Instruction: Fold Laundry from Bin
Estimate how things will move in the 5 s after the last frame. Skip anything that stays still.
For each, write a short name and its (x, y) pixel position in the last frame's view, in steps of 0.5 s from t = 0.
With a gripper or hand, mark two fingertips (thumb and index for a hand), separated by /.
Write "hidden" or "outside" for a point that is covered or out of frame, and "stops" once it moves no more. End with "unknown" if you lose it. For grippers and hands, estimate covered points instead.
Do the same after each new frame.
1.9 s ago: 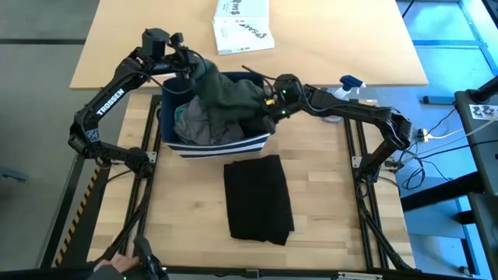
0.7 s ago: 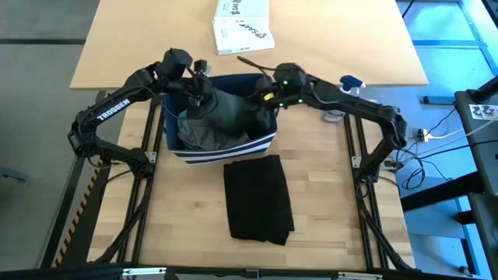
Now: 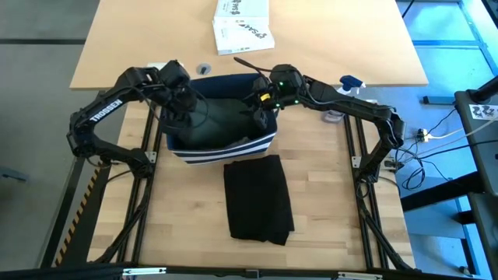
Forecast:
robot's left gripper: (194, 113)/(192, 119) (202, 95)/(202, 109) (202, 127)/(201, 134) (205, 106)/(206, 114) (218, 136)/(217, 145) (226, 197)/(227, 205) (219, 204)/(223, 206) (220, 197)/(228, 198) (224, 196)/(232, 195) (228, 192)/(236, 193) (230, 193)/(235, 195)
robot's right gripper: (239, 113)/(242, 103) (238, 110)/(240, 100) (240, 107)/(243, 96) (253, 92)/(257, 80) (293, 132)/(295, 121) (300, 171)/(302, 162) (295, 187)/(299, 183) (287, 186)/(292, 183) (280, 189)/(284, 187) (273, 190)/(276, 189) (276, 189)/(278, 188)

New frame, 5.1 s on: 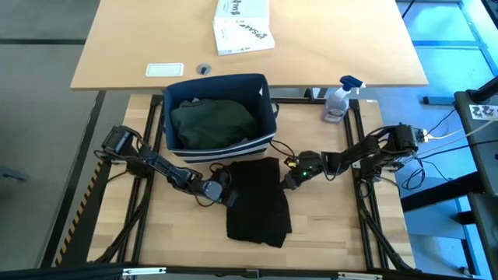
black garment: (257, 202) (266, 209) (267, 189) (263, 153) (233, 118) (223, 107) (217, 103) (218, 110) (219, 116) stops
robot's left gripper: (234, 194)/(237, 195) (250, 206)/(250, 207) (254, 199)/(254, 199) (249, 162)/(249, 162) (224, 120)/(224, 121) (208, 100)/(209, 100) (199, 91)/(200, 91) (204, 98)/(204, 98) (206, 108)/(206, 108) (187, 117)/(187, 117) (186, 117)/(191, 122)
robot's right gripper: (276, 189)/(277, 188) (278, 195)/(278, 195) (295, 183)/(295, 183) (298, 149)/(298, 149) (267, 112)/(267, 111) (252, 95)/(251, 95) (248, 91)/(248, 91) (244, 96)/(244, 96) (248, 106)/(248, 106) (242, 113)/(243, 113) (243, 113)/(245, 110)

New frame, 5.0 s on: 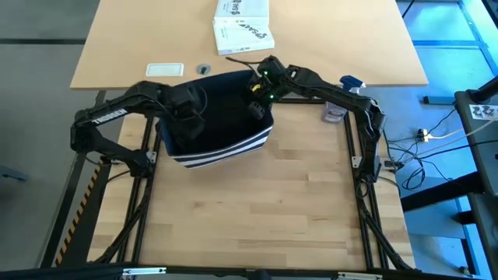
navy striped fabric bin: (216, 119) (216, 119) (216, 119) (216, 119) (216, 119) (218, 117) (222, 94) (232, 77) (241, 65) (239, 63) (238, 62)
dark green garment: (210, 125) (210, 125) (210, 125) (210, 125) (211, 125) (213, 123) (218, 102) (229, 82) (238, 68) (237, 64) (236, 63)
black garment: (219, 120) (219, 121) (219, 121) (220, 121) (220, 121) (221, 120) (226, 100) (236, 81) (246, 66) (244, 63) (244, 61)
hand on the left: outside outside outside outside outside outside outside outside (169, 249)/(161, 240) (163, 241)/(152, 230) outside
robot's left gripper: (186, 117)/(191, 122) (178, 99)/(185, 102) (164, 104)/(171, 104) (154, 112)/(161, 111) (162, 124)/(168, 123) (170, 118)/(171, 118) (174, 92)/(174, 92) (191, 75)/(191, 75) (201, 59)/(201, 59) (194, 43)/(198, 43) (197, 17)/(200, 19)
robot's right gripper: (243, 113)/(245, 110) (253, 92)/(259, 83) (263, 88)/(269, 82) (260, 93)/(266, 87) (260, 94)/(267, 87) (259, 100)/(261, 98) (263, 84)/(263, 84) (276, 65)/(276, 65) (284, 54)/(285, 54) (284, 47)/(289, 45) (296, 30)/(300, 27)

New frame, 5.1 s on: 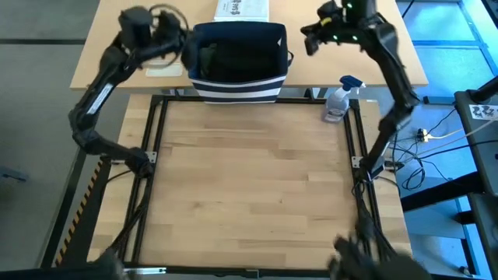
robot's left gripper: (202, 29)/(202, 29) (185, 88)/(185, 88) (187, 141)/(187, 141) (195, 168)/(195, 168) (191, 170)/(191, 170) (192, 168)/(192, 168) (194, 158)/(194, 158) stops
robot's right gripper: (300, 30)/(301, 29) (302, 69)/(302, 69) (311, 114)/(311, 114) (310, 125)/(310, 125) (306, 136)/(306, 136) (319, 148)/(319, 147) (313, 158)/(313, 158) stops

